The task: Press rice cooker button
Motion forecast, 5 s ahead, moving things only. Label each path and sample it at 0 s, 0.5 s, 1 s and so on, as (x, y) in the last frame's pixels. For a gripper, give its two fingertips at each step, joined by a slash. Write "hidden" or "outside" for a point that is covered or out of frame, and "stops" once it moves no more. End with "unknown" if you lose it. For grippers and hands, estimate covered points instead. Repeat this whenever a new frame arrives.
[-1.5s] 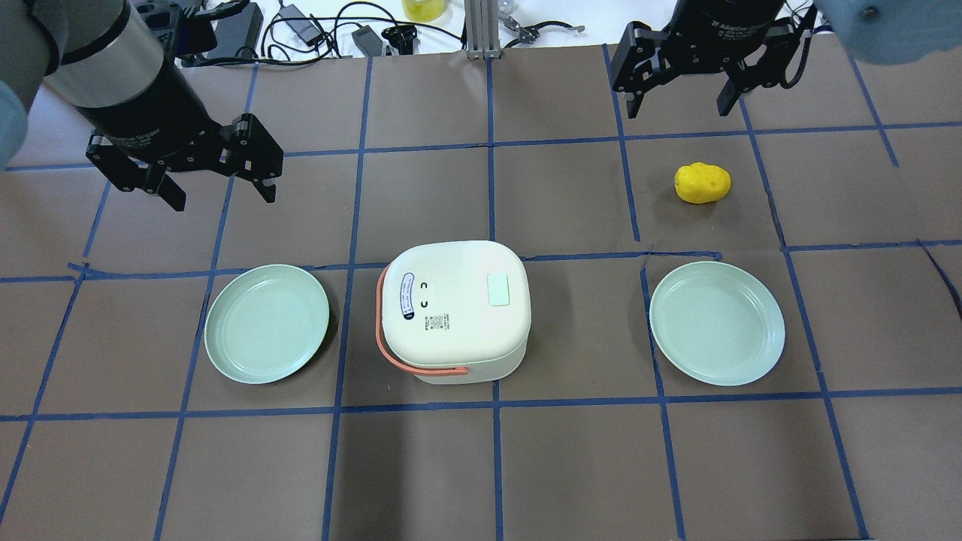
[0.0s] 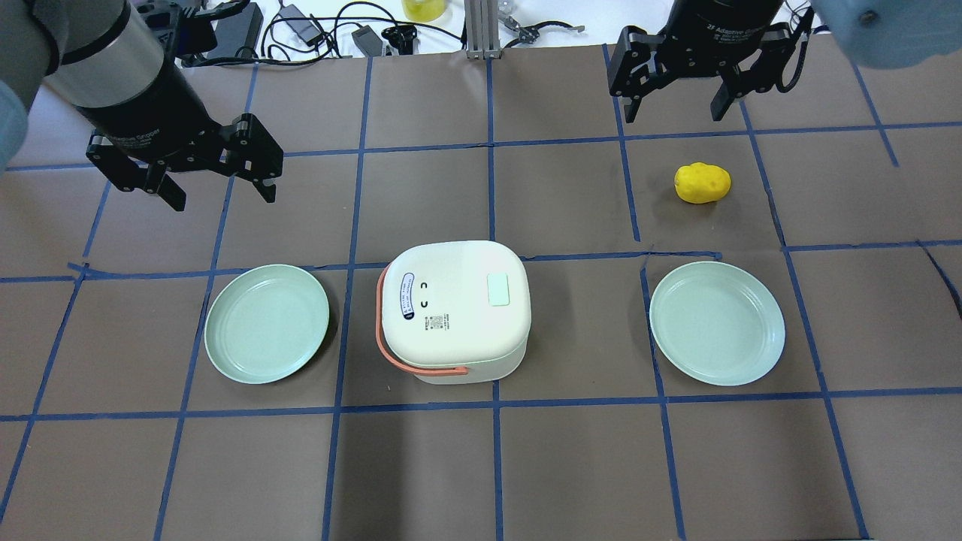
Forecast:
white rice cooker lid: (455, 302) (455, 302) (455, 302) (455, 302) (455, 302) (455, 302) (455, 302) (456, 303) (457, 302) (451, 293) (434, 282)
robot's right gripper: (632, 115)/(713, 114) (636, 145)/(654, 145) (579, 208)/(580, 208) (524, 260)/(524, 260) (507, 278)/(508, 278) (500, 280)/(500, 280) (504, 283)/(505, 283) (504, 285)/(504, 285) (505, 286)/(506, 286) (508, 249)/(529, 249) (537, 191)/(612, 187)

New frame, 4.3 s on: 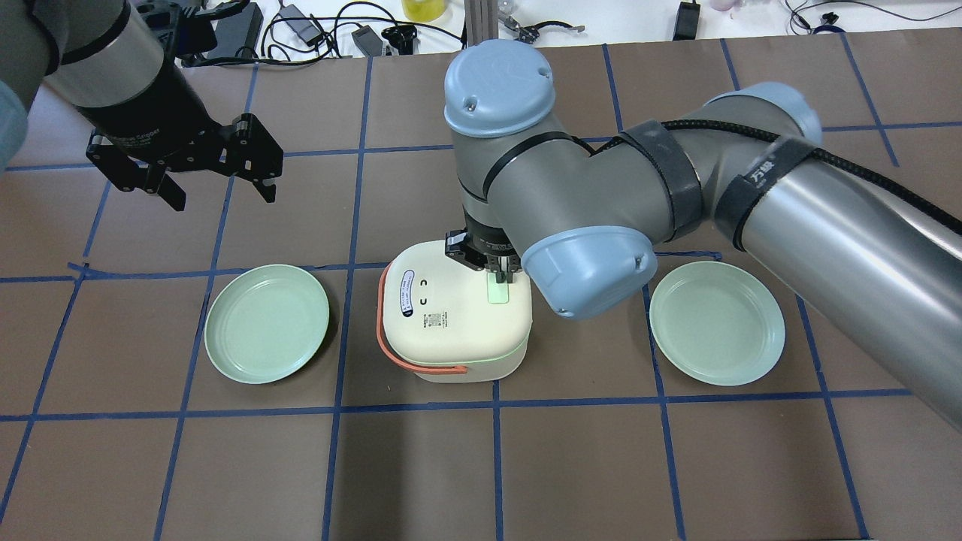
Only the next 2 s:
white rice cooker lid: (457, 301) (445, 286) (421, 280) (396, 276) (374, 272)
robot's right gripper: (506, 275)/(509, 275) (515, 222)/(564, 220) (566, 158)/(645, 154) (626, 105)/(709, 103) (645, 92)/(729, 92)

